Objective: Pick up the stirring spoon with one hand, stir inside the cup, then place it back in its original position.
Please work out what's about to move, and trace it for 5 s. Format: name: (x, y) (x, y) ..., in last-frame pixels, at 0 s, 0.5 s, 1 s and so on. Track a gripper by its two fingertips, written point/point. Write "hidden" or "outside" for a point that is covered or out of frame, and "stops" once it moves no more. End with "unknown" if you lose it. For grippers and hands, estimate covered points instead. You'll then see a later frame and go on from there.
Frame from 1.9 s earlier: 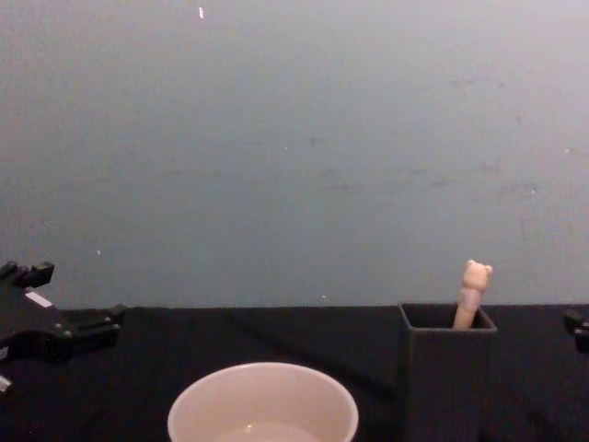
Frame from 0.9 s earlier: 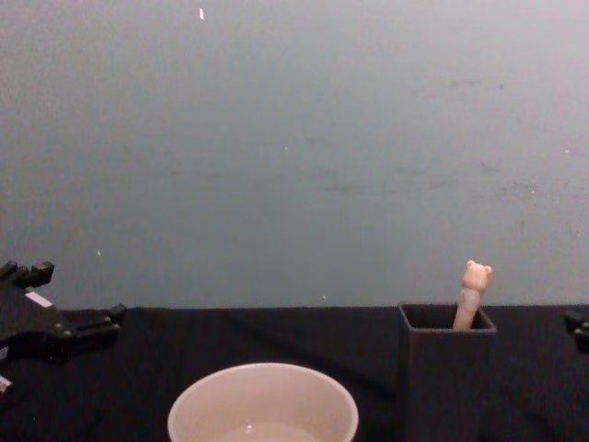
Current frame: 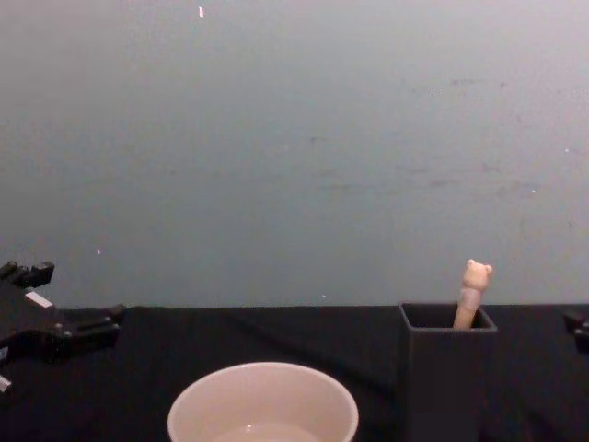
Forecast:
spoon with bear-shaped handle: (456, 353) (456, 353) (456, 353) (456, 353) (456, 353) (456, 353) (456, 353) (456, 352) (456, 348) (456, 315) (459, 245)
robot's right gripper: (575, 320)/outside (575, 320)/outside (560, 297)/outside (507, 296)/(563, 278) (450, 289)/(507, 275) (434, 283)/(491, 269) (437, 281)/(487, 269) (451, 278)/(475, 272) (459, 277)/(472, 273) (456, 241)/(470, 238) (461, 157)/(474, 150)

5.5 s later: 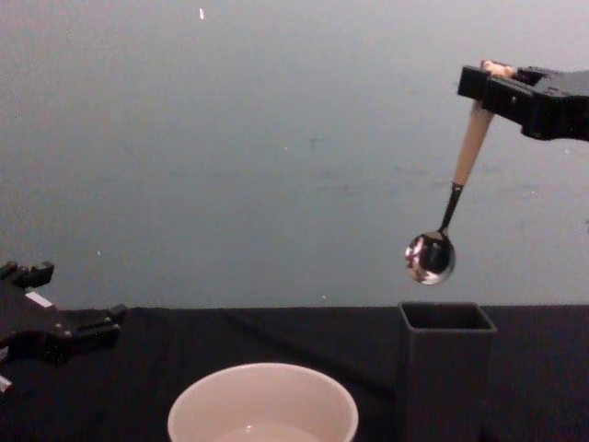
spoon with bear-shaped handle: (462, 175) (375, 210) (322, 292) (283, 334) (266, 358) (294, 360) (278, 390) (247, 392) (272, 361) (300, 368) (314, 371)
robot's right gripper: (470, 82)/(484, 77) (386, 98)/(400, 95) (319, 194)/(333, 187) (276, 239)/(290, 230) (252, 270)/(266, 259) (274, 273)/(288, 262) (284, 310)/(298, 296) (228, 313)/(244, 298) (260, 274)/(275, 262) (289, 270)/(303, 259) (306, 291)/(319, 277)

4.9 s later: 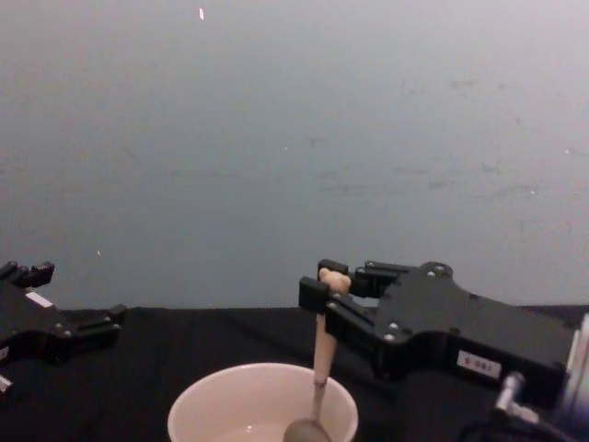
spoon with bear-shaped handle: (322, 373) (283, 363) (270, 353) (299, 348) (306, 359) (275, 373) (267, 348) (290, 344) (306, 360) (281, 375) (266, 369)
robot's right gripper: (310, 286)/(324, 273) (251, 297)/(266, 283) (258, 269)/(273, 259) (280, 266)/(295, 256) (311, 274)/(325, 263) (255, 291)/(271, 278) (253, 264)/(269, 253) (272, 263)/(287, 253) (303, 273)/(317, 263) (271, 298)/(287, 286) (248, 275)/(264, 265)

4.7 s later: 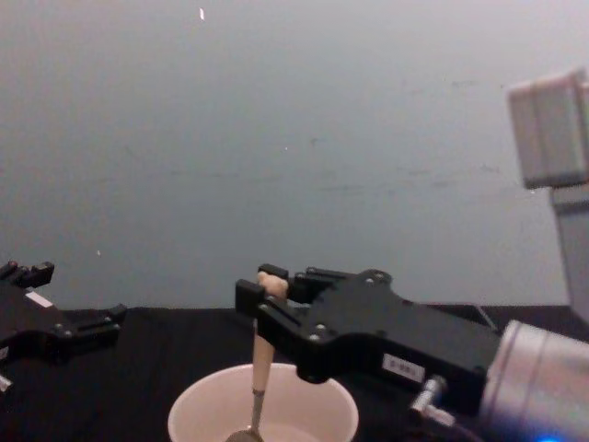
spoon with bear-shaped handle: (260, 378) (271, 363) (282, 347) (299, 263) (379, 172) (461, 193) (459, 252) (458, 311) (455, 338) (460, 349) (466, 351)
robot's right gripper: (247, 292)/(263, 281) (263, 268)/(278, 259) (269, 267)/(284, 258) (292, 177)/(307, 169) (385, 79)/(400, 73) (466, 102)/(480, 97) (464, 151)/(478, 146) (456, 230)/(471, 226) (451, 258)/(466, 254) (456, 273)/(471, 269) (458, 275)/(473, 271)

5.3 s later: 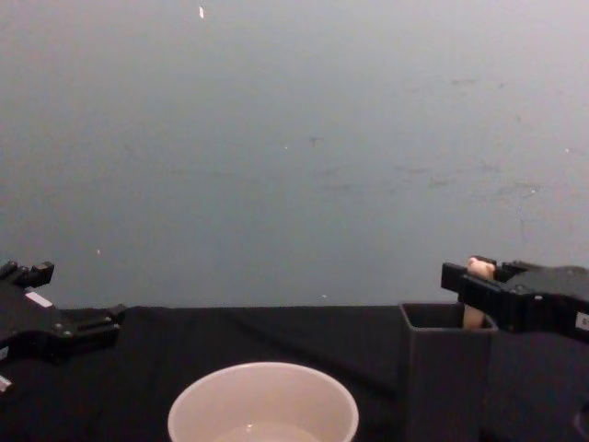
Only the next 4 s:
robot's right gripper: (452, 275)/(475, 269) (435, 279)/(487, 264) (432, 258)/(496, 243) (513, 209)/(585, 198) (510, 323)/(580, 300) (511, 321)/(580, 299) stops

